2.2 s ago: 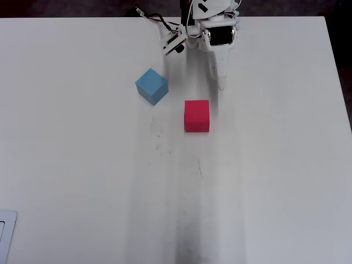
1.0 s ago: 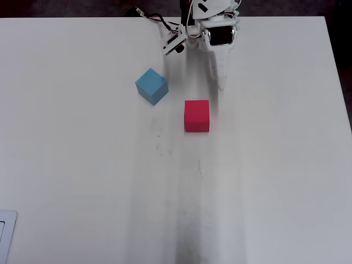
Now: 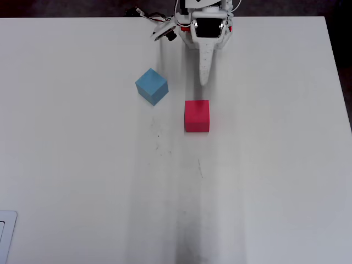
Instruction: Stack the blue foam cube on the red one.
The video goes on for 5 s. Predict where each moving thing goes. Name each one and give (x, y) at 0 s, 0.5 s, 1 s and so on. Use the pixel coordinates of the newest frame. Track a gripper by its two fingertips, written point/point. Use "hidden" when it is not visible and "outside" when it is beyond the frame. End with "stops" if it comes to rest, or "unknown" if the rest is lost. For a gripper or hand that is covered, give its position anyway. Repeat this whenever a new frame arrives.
blue foam cube: (152, 86) (152, 86) (152, 86) (152, 86) (152, 86) (152, 86) (152, 86) (151, 87) (150, 88) (142, 92) (165, 93)
gripper: (206, 76)/(202, 81) (184, 69)/(170, 76) (153, 61)/(136, 69) (158, 72)/(144, 85) (159, 70)/(146, 84) (159, 72)/(147, 85) (157, 73)/(146, 83) (155, 76)/(146, 84) (151, 79)/(145, 84) (145, 83)/(139, 88) (164, 82)/(159, 86)

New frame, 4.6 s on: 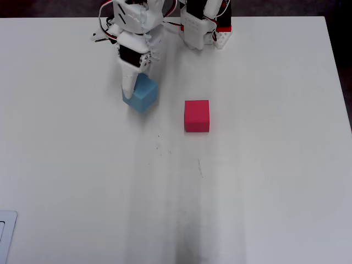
blue foam cube: (140, 92) (171, 93) (191, 99) (197, 102) (199, 102) (198, 102) (194, 104) stops
gripper: (144, 84)/(137, 88) (172, 80)/(168, 85) (190, 89)/(187, 95) (196, 91)/(194, 97) (195, 91)/(193, 97) (195, 91)/(193, 97) (192, 93)/(189, 99) (191, 95)/(189, 101) (192, 92)/(187, 104) (194, 87)/(186, 104) (196, 75)/(193, 79)

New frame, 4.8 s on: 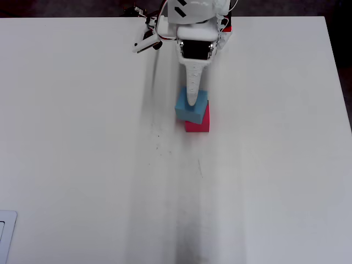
gripper: (196, 82)/(191, 92) (197, 63)/(196, 65) (198, 58)/(197, 58) (197, 69)/(196, 70) (195, 73)/(194, 74) (194, 78)/(194, 78) (194, 78)/(194, 78) (194, 80)/(193, 80) (193, 82)/(193, 82) (196, 83)/(195, 84) (197, 84)/(196, 85)

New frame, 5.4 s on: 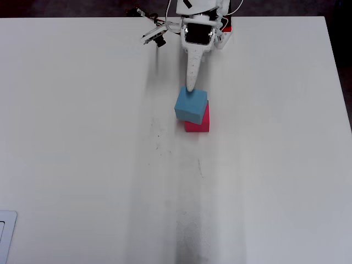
gripper: (194, 86)/(192, 87) (194, 88)/(192, 89) (198, 88)/(196, 90) (205, 84)/(203, 87) (202, 83)/(199, 86) (201, 82)/(198, 86) (203, 78)/(201, 82) (204, 77)/(203, 79) stops

